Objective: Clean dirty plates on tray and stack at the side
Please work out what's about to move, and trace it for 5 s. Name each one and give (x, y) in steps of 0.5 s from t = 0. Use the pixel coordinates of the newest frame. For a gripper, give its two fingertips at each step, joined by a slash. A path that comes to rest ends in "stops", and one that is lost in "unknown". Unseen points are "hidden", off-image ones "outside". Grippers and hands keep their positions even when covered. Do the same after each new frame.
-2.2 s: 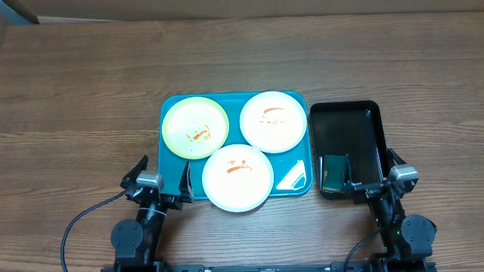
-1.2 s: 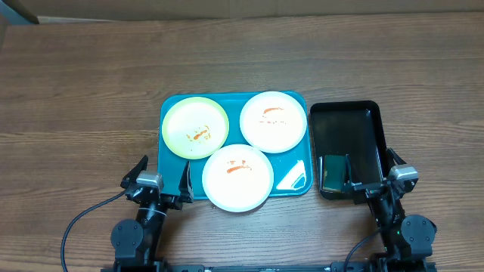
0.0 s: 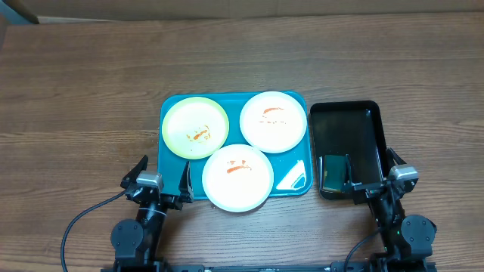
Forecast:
robot's left gripper: (148, 157)/(187, 162) (149, 157)/(187, 162) (142, 163)/(182, 165) (143, 164)/(183, 161) (169, 165)/(203, 166) (191, 181)/(214, 182) (202, 190)/(207, 190) (207, 187)/(207, 187) stops
robot's right gripper: (350, 156)/(390, 151) (350, 156)/(390, 151) (352, 160)/(390, 161) (355, 153)/(394, 161) (347, 146)/(385, 156) (345, 148)/(382, 158) (346, 149)/(381, 158) (346, 156)/(369, 163) (329, 172)/(352, 176) (332, 172)/(352, 175) (331, 177)/(350, 181)

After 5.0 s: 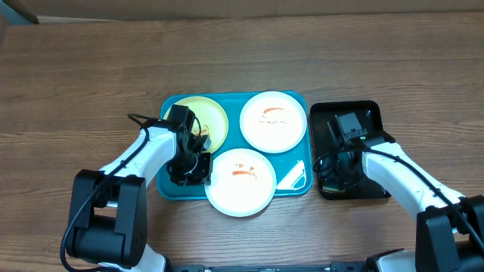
green and yellow sponge: (334, 175) (335, 177) (337, 178) (335, 177) (332, 175) (332, 172) (324, 164) (289, 155) (243, 168) (236, 171) (254, 172)
robot's right gripper: (331, 177)/(350, 181) (334, 181)/(356, 185) (332, 176)/(353, 180) (333, 180)/(349, 183) (339, 173)/(343, 174) (337, 169)/(344, 170) (347, 157)/(347, 157) (281, 151)/(282, 150) (246, 172)/(247, 172) (238, 170)/(238, 170) (252, 174)/(253, 174)

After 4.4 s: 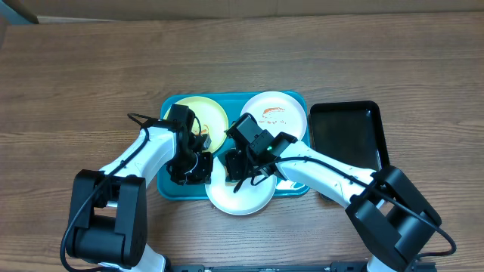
white plate: (241, 181) (244, 181) (247, 181) (246, 181) (236, 173) (222, 154) (220, 141) (230, 125) (223, 121) (215, 127) (192, 135)
green and yellow sponge: (233, 171) (250, 171) (268, 172) (289, 166) (324, 159) (344, 161) (337, 168) stops
robot's left gripper: (208, 183)/(209, 183) (209, 183)/(209, 183) (212, 183)/(212, 183) (211, 184)/(211, 184) (203, 180)/(203, 180) (180, 155)/(180, 155) (186, 140)/(186, 140) (198, 125)/(199, 125) (194, 122)/(194, 122) (184, 129)/(184, 129) (162, 137)/(162, 137)
robot's right gripper: (237, 170)/(237, 170) (245, 175)/(246, 175) (279, 173)/(279, 173) (299, 157)/(299, 157) (340, 152)/(340, 152) (354, 161)/(354, 161) (343, 169)/(345, 170) stops

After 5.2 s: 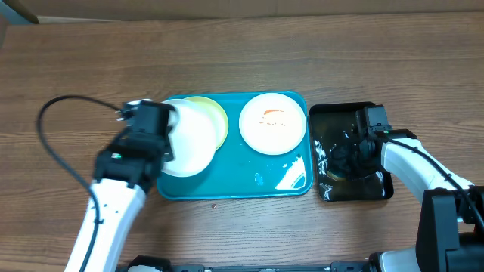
white plate: (182, 138) (137, 136) (115, 133) (113, 140) (112, 145) stops
yellow-green plate: (195, 128) (195, 128) (195, 128) (195, 128) (195, 128) (195, 128) (195, 128) (201, 137) (209, 150) (216, 161) (216, 162)
robot's left gripper: (144, 144)/(145, 144) (99, 156)/(99, 156) (85, 153)/(85, 153) (78, 169)/(88, 158) (124, 127)/(140, 117) (156, 104)/(179, 106) (159, 104)/(181, 106) (175, 116)/(186, 118) (184, 146)/(184, 146) (184, 169)/(184, 169) (184, 172)/(184, 172)

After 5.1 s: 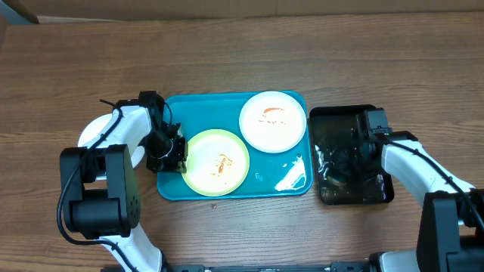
green and yellow sponge: (338, 175) (340, 148) (321, 151) (257, 148) (223, 164) (216, 171) (224, 165) (231, 159) (233, 153) (235, 149) (237, 146)
robot's right gripper: (345, 175)/(345, 175) (347, 145)/(347, 145) (336, 147)/(336, 147) (267, 148)/(268, 147) (226, 166)/(226, 166) (225, 175)/(225, 175) (246, 158)/(246, 158) (236, 157)/(236, 157) (239, 151)/(239, 151) (243, 165)/(244, 165) (240, 159)/(240, 159)

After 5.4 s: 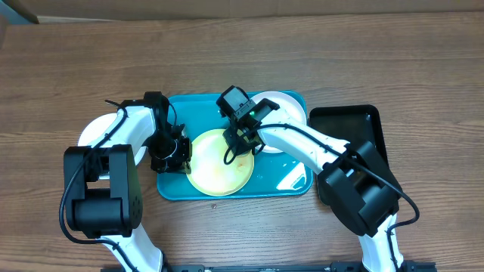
yellow-green plate: (220, 162) (220, 162) (220, 162) (221, 162) (221, 162) (217, 162) (201, 147) (181, 126) (181, 115) (179, 112) (171, 110)
green and yellow sponge: (238, 143) (231, 150) (229, 156) (234, 164) (227, 164) (249, 145) (293, 135) (341, 140) (340, 155) (348, 156) (356, 154)
robot's left gripper: (189, 173)/(189, 173) (189, 173)/(189, 173) (189, 173)/(189, 173) (190, 172)/(190, 172) (190, 173)/(190, 173) (189, 173)/(189, 173) (166, 152)/(166, 152) (139, 137)/(140, 137) (148, 122)/(148, 122) (148, 119)/(148, 119) (136, 109)/(136, 109)
robot's right gripper: (247, 143)/(247, 143) (233, 168)/(233, 168) (240, 151)/(241, 150) (241, 166)/(242, 166) (226, 164)/(226, 163) (257, 150)/(258, 149) (310, 119)/(311, 119) (353, 142)/(353, 142) (346, 156)/(346, 156) (361, 159)/(361, 159) (361, 162)/(361, 162)

